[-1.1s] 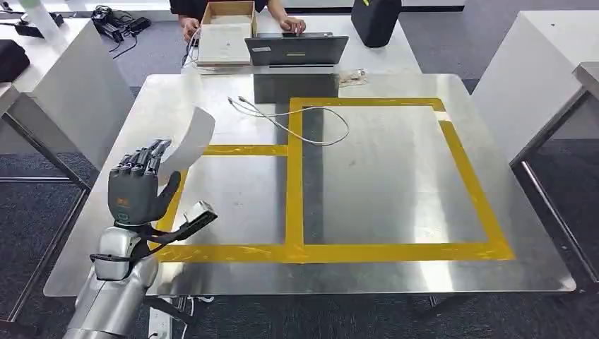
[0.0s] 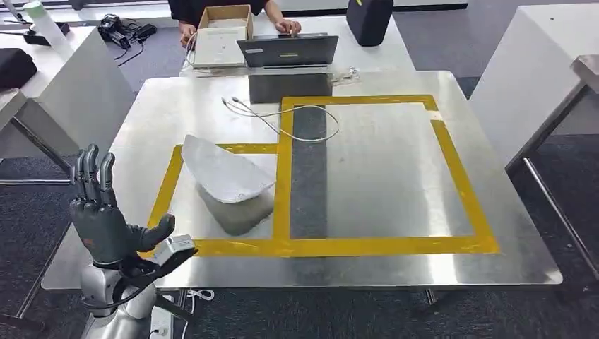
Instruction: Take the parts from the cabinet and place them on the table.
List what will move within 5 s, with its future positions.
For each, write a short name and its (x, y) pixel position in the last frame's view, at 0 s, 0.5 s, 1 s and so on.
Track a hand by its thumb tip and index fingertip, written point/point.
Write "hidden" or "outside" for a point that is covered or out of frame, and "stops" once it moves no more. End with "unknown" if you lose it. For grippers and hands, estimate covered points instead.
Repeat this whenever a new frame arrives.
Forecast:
white curved plastic part: (226, 172) (237, 154) (236, 143) (233, 133) (233, 123) (237, 107) (241, 91) (244, 75) (248, 61) (252, 50) (256, 40)
left robot hand: (170, 218)/(110, 155) (166, 221)/(105, 159) (162, 223)/(105, 165) (161, 224)/(110, 171) (167, 222)/(128, 178) (167, 228)/(132, 189) outside outside outside outside outside
human hand on the left: (194, 35)/(188, 45) (195, 48)/(189, 57) outside outside outside outside outside outside outside outside outside
human hand on the right: (280, 31)/(288, 34) (289, 23)/(298, 26) (287, 17)/(296, 20) (284, 12)/(292, 14) (283, 7)/(291, 8) (283, 3)/(290, 4) outside outside outside outside outside

